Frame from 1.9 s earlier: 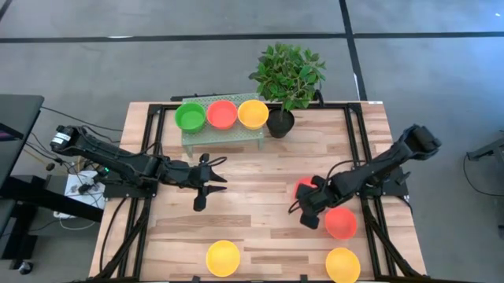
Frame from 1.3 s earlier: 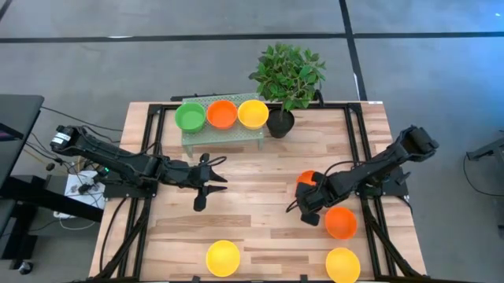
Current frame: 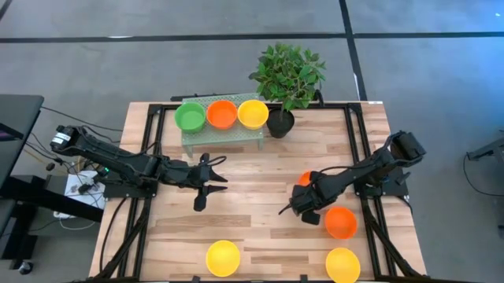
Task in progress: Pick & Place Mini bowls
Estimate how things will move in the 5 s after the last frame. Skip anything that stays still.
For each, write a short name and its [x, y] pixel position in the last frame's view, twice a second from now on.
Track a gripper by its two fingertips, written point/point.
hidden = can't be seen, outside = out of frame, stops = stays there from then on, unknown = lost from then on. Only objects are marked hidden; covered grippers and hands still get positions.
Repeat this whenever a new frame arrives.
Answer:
orange mini bowl: [312, 186] [274, 171] [237, 156] [219, 133] [220, 112] [222, 106] [222, 109] [221, 112] stops
robot's left gripper: [228, 182]/[227, 188] [227, 185]/[226, 191] [214, 182]/[214, 188] [203, 167]/[204, 173] [205, 169]/[205, 175] [205, 169]/[206, 175] [205, 169]/[206, 175] [205, 169]/[206, 175] [205, 169]/[206, 175] [208, 171]/[208, 177] [211, 174]/[211, 180]
robot's right gripper: [309, 201]/[309, 200] [283, 196]/[283, 195] [244, 175]/[243, 175] [226, 150]/[226, 150] [224, 130]/[224, 130] [227, 124]/[227, 124] [227, 123]/[227, 122] [227, 125]/[227, 121] [225, 137]/[224, 132] [249, 162]/[249, 157] [284, 184]/[284, 180]

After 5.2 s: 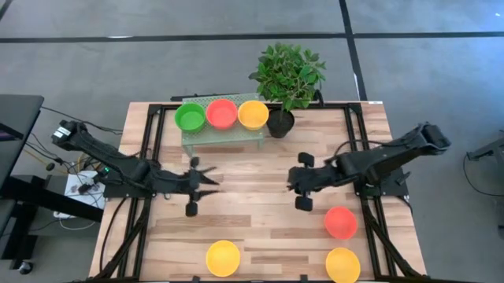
yellow mini bowl: [223, 258] [223, 258] [223, 258] [223, 258] [223, 256] [231, 235] [235, 179] [235, 118] [242, 103] [246, 102] [249, 104]
robot's left gripper: [219, 184]/[219, 190] [221, 230]/[219, 235] [222, 233]/[221, 238] [222, 238]/[221, 243] [223, 236]/[222, 241] [228, 229]/[228, 229] [233, 167]/[233, 167] [220, 103]/[220, 103] [231, 98]/[231, 99] [232, 98]/[232, 98] [235, 101]/[236, 101]
robot's right gripper: [287, 187]/[287, 182] [287, 179]/[287, 175] stops

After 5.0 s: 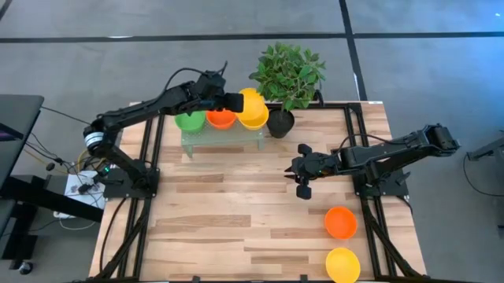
robot's left gripper: [236, 101]/[236, 101] [238, 104]/[238, 104] [237, 103]/[240, 104] [257, 126]/[258, 130] [234, 159]/[234, 162] [214, 168]/[213, 170] [217, 175]/[216, 177] [217, 177]/[216, 179] [217, 176]/[216, 178] [217, 176]/[216, 179] [216, 180]/[215, 182]
robot's right gripper: [284, 176]/[284, 172] [284, 176]/[284, 172] [284, 176]/[284, 172] [284, 176]/[284, 172] [284, 185]/[285, 181] [281, 202]/[283, 199] [314, 225]/[318, 223] [321, 233]/[324, 232] [325, 230]/[328, 229] stops

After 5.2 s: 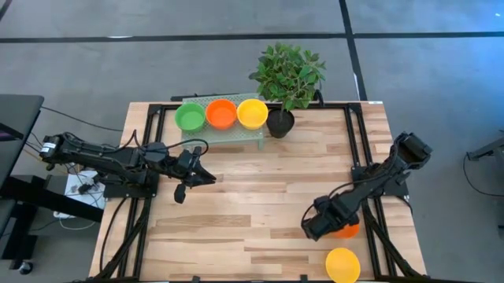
orange mini bowl: [343, 222] [345, 222] [346, 222] [346, 222] [346, 221] [340, 221] [314, 207] [269, 182] [231, 154] [223, 120] [224, 107]
robot's right gripper: [326, 231]/[329, 230] [329, 230]/[332, 229] [333, 230]/[336, 229] [329, 230]/[332, 229] [330, 226]/[332, 225] [331, 224]/[331, 224] [306, 218]/[306, 218] [268, 192]/[268, 192] [236, 173]/[236, 173] [228, 134]/[228, 134] [229, 119]/[229, 119]

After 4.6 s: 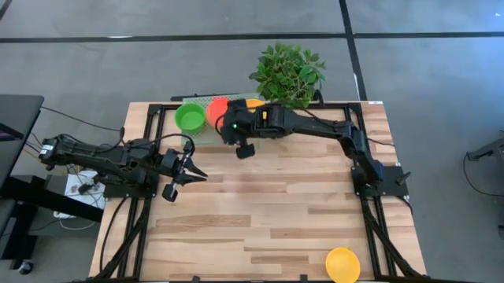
robot's right gripper: [229, 129]/[229, 129] [230, 121]/[230, 121] [231, 120]/[230, 118] [228, 138]/[227, 132] [251, 173]/[251, 167] [287, 203]/[289, 198] [320, 242]/[324, 238] [342, 256]/[347, 253] [325, 271]/[330, 269] stops

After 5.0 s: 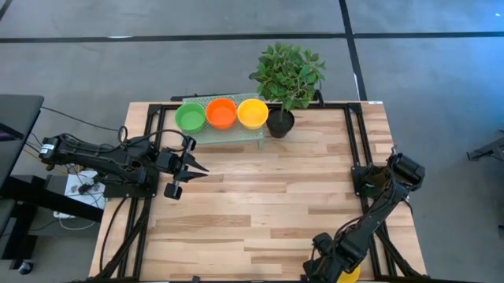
yellow mini bowl: [343, 267] [343, 267] [329, 259] [278, 207] [257, 155] [245, 127] [250, 110] [254, 107] [255, 106] [255, 109] [254, 111]
robot's right gripper: [327, 272]/[332, 270] [324, 270]/[328, 268] [315, 267]/[316, 266] [276, 222]/[276, 221] [262, 172]/[262, 172] [252, 143]/[252, 143] [255, 126]/[255, 126] [258, 123]/[258, 123] [259, 123]/[259, 122] [260, 121]/[260, 118] [253, 128]/[252, 125]

